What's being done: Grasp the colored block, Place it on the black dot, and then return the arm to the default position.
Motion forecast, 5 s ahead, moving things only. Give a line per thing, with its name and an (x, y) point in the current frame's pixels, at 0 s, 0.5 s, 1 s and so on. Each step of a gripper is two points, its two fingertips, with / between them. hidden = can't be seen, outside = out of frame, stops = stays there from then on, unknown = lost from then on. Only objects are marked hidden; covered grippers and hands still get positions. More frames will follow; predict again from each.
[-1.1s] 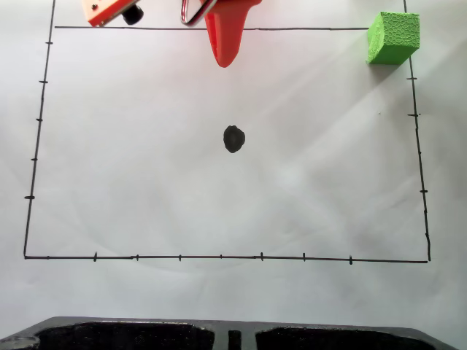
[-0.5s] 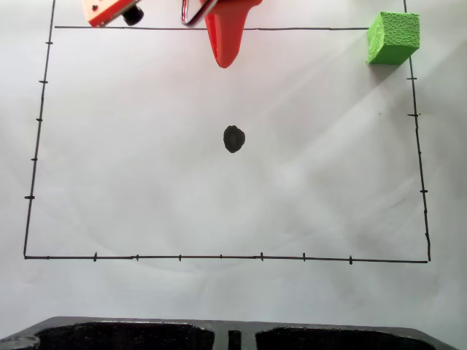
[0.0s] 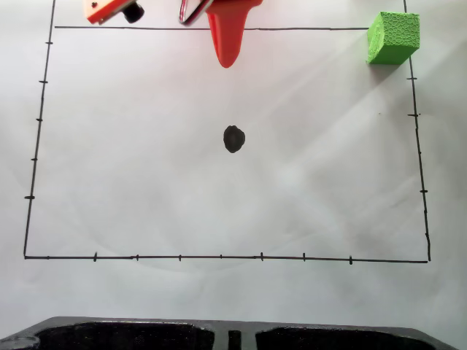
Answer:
orange robot gripper: (227, 67)/(227, 62) (237, 63)/(237, 58) (265, 54)/(263, 49) (331, 33)/(329, 27) (377, 13)/(374, 7) (396, 28)/(389, 1) (408, 65)/(394, 1) (398, 72)/(389, 5) (395, 75)/(388, 12) (393, 69)/(385, 19) (388, 62)/(381, 28)

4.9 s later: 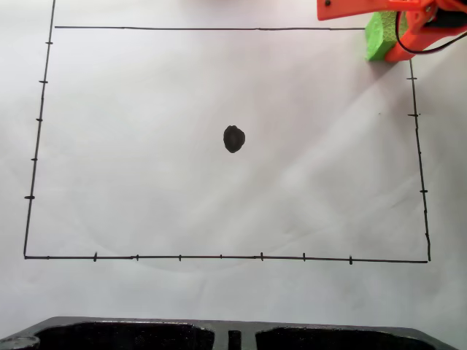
green foam block: (390, 34) (389, 45) (333, 82) (285, 100) hidden hidden hidden (230, 140) stops
orange robot gripper: (389, 60)/(382, 26) (385, 70)/(379, 37) (333, 108)/(328, 74) (269, 137)/(262, 101) (241, 154)/(232, 120) (243, 161)/(230, 119) (256, 166)/(231, 105) (268, 172)/(231, 92) (232, 77)/(225, 55) (217, 54)/(218, 49) (213, 67)/(214, 61)

